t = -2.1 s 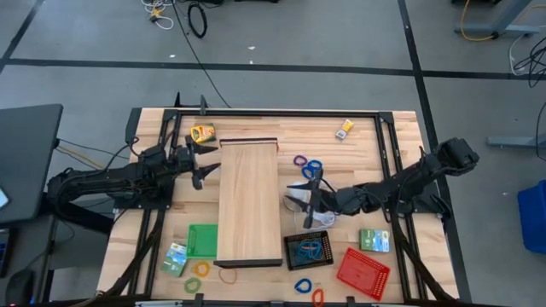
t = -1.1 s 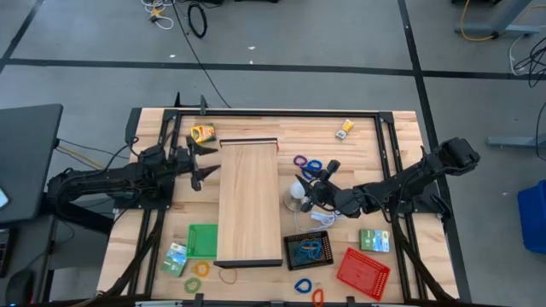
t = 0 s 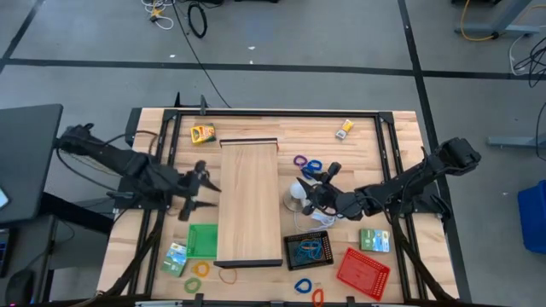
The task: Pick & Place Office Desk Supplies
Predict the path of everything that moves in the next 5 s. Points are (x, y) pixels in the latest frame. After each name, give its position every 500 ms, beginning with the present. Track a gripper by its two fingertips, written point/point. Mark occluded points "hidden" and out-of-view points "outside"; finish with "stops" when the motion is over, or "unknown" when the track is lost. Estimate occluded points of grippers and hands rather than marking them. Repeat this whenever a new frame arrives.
thin orange rubber band: (228, 275) (228, 275) (228, 275) (228, 275) (229, 276) (229, 276) (229, 277) (226, 278) (221, 282) (216, 287) (219, 281)
robot's left gripper: (221, 192)/(217, 206) (207, 231)/(201, 245) (207, 270)/(200, 285) (218, 280)/(212, 295) (227, 278)/(221, 291) (226, 276)/(221, 287) (226, 276)/(223, 285) (223, 282)/(223, 282) (213, 289)/(213, 289) (210, 286)/(210, 286) (217, 280)/(213, 291)
robot's right gripper: (296, 177)/(301, 170) (305, 182)/(310, 175) (317, 185)/(323, 179) (322, 191)/(328, 184) (322, 190)/(328, 184) (322, 190)/(328, 184) (322, 190)/(328, 184) (323, 189)/(329, 183) (319, 194)/(324, 187) stops

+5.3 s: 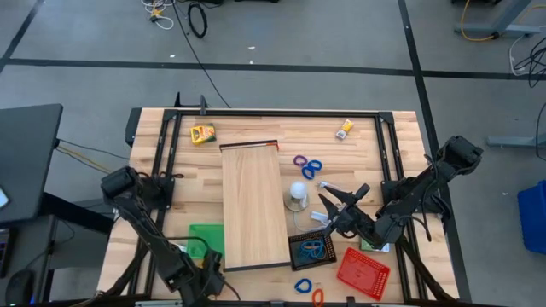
thin orange rubber band: (221, 277) (225, 276) hidden hidden (213, 278) (226, 264) (247, 241) (269, 217) (286, 198) (296, 193) (296, 195)
robot's left gripper: (219, 276)/(212, 293) (220, 275)/(216, 284) (218, 282)/(217, 282) (214, 280)/(214, 280) (212, 277)/(212, 277) (213, 273)/(213, 273) (237, 246)/(237, 246) (268, 207)/(268, 207) (290, 187)/(290, 187) stops
robot's right gripper: (318, 194)/(324, 187) (319, 194)/(324, 187) (319, 193)/(324, 186) (319, 193)/(324, 186) (318, 194)/(324, 187) (317, 196)/(322, 189) (307, 208)/(311, 199) (295, 216)/(298, 202) (292, 211)/(294, 197) (291, 205)/(294, 192) (293, 197)/(293, 196)

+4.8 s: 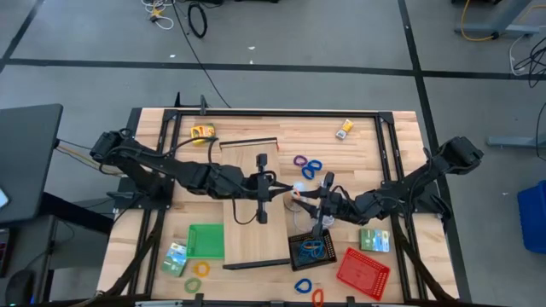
thin orange rubber band: (296, 194) (296, 197) (296, 205) (303, 215) (309, 230) (316, 246) (323, 250) stops
robot's left gripper: (292, 187)/(292, 187) (292, 189)/(292, 189) (291, 200)/(291, 200) (288, 211)/(285, 219) (276, 225)/(269, 238) (271, 227)/(266, 239) (271, 218)/(265, 231) (262, 199)/(259, 213) (251, 193)/(249, 207) (202, 187)/(197, 202) (216, 185)/(214, 198)
robot's right gripper: (292, 199)/(294, 193) (293, 197)/(293, 197) (295, 208)/(295, 208) (300, 218)/(300, 218) (310, 239)/(310, 239) (321, 251)/(321, 251) (323, 257)/(322, 249) (314, 239)/(313, 229) (314, 235)/(313, 225) (312, 230)/(310, 219) (312, 231)/(310, 221)

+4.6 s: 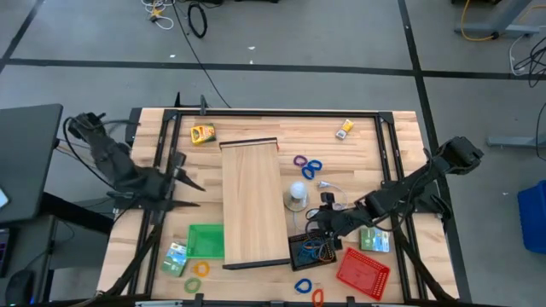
robot's left gripper: (206, 190)/(201, 204) (216, 181)/(214, 194) (219, 172)/(219, 184) stops
robot's right gripper: (311, 229)/(309, 219) (314, 229)/(313, 219) (318, 233)/(317, 223) (317, 239)/(315, 229) (315, 238)/(313, 230) (312, 238)/(310, 232) (311, 238)/(309, 232) (311, 235)/(310, 235) (314, 238)/(314, 238) (316, 236)/(316, 236) (317, 233)/(317, 233)

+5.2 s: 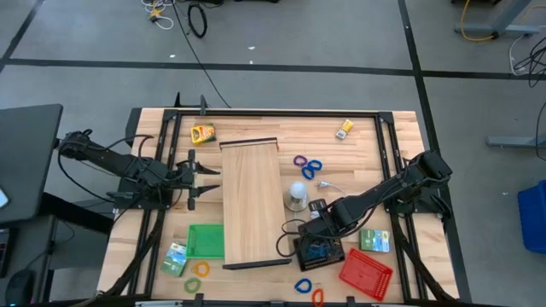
thin orange rubber band: hidden hidden hidden hidden (332, 254) (329, 247) (317, 229) (302, 206) (288, 191) (283, 190) (282, 193)
black plastic basket: (319, 252) (320, 244) (321, 241) (320, 241) (320, 241) (317, 233) (306, 215) (289, 195) (276, 181) (271, 181) (268, 186)
bundle of blue and orange bands: (317, 250) (318, 244) (318, 242) (318, 242) (318, 243) (315, 236) (303, 219) (287, 198) (274, 184) (269, 185) (268, 190)
robot's left gripper: (220, 174)/(220, 185) (220, 174)/(220, 186) (220, 174)/(220, 186) (220, 176)/(220, 187) (220, 176)/(220, 187) (220, 176)/(220, 187) (220, 176)/(220, 187) (219, 173)/(219, 185) (208, 162)/(209, 174) stops
robot's right gripper: (318, 234)/(318, 233) (319, 229)/(319, 229) (320, 228)/(320, 227) (322, 230)/(322, 230) (323, 229)/(323, 228) (322, 216)/(321, 215) (310, 198)/(309, 198) (291, 177)/(291, 177) (279, 162)/(279, 162) (270, 165)/(270, 165) (267, 172)/(267, 172)

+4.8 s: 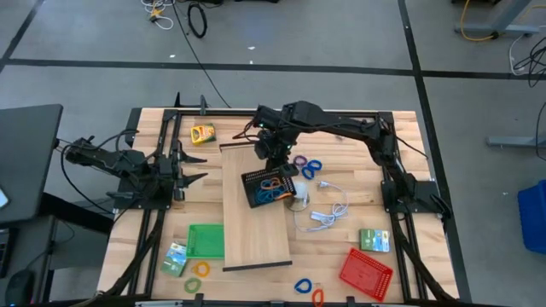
thin orange rubber band: (282, 194) (281, 191) (279, 183) hidden hidden hidden hidden hidden hidden hidden hidden
black plastic basket: (269, 186) (266, 185) (263, 179) (262, 178) (261, 177) (261, 177) (255, 171) (250, 163) (248, 159) stops
robot's right gripper: (268, 171)/(268, 171) (263, 171)/(262, 168) (257, 164)/(256, 161) (262, 169)/(261, 166) (278, 214)/(278, 213) (274, 202)/(274, 202) (261, 192)/(261, 192) (246, 188)/(246, 188) (236, 174)/(236, 174) (246, 178)/(246, 178) (247, 176)/(247, 176)

